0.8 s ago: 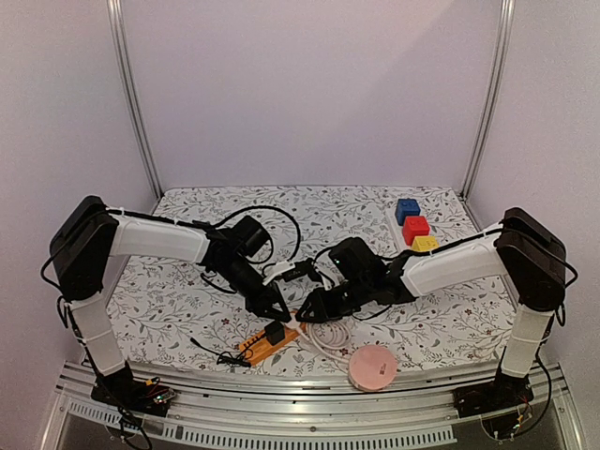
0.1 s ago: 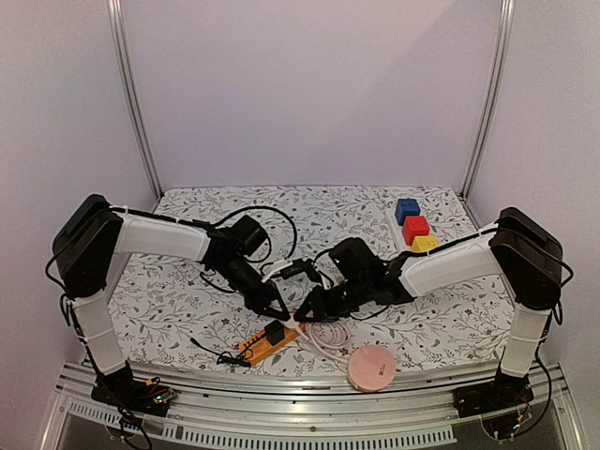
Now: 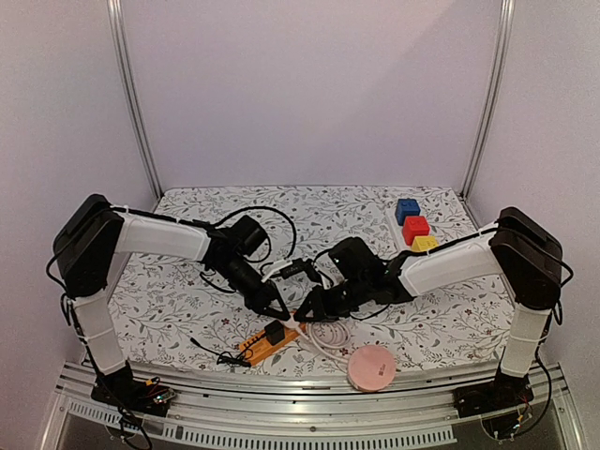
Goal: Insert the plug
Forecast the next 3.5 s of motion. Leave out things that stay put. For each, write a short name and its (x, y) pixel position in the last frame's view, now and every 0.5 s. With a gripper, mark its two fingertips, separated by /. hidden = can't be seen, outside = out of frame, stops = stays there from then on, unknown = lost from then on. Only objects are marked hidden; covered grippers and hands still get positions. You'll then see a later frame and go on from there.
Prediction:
orange power strip: (272, 339) (272, 339) (272, 339) (272, 339) (272, 339) (275, 338) (291, 313) (309, 283)
black plug adapter with cord: (275, 333) (275, 333) (275, 333) (275, 333) (275, 333) (278, 332) (294, 308) (313, 278)
pink round socket with cable: (371, 368) (371, 368) (371, 368) (371, 368) (371, 368) (372, 368) (367, 360) (360, 349)
robot's left gripper: (287, 318)/(288, 320) (287, 321)/(288, 322) (288, 316)/(291, 318) (285, 276)/(291, 289) (211, 218)/(223, 233) (196, 224)/(209, 236) stops
robot's right gripper: (296, 321)/(300, 321) (299, 323)/(302, 322) (296, 321)/(301, 318) (286, 313)/(298, 299) (283, 345)/(268, 304) (276, 351)/(263, 331) (290, 318)/(284, 301) (313, 289)/(309, 257)

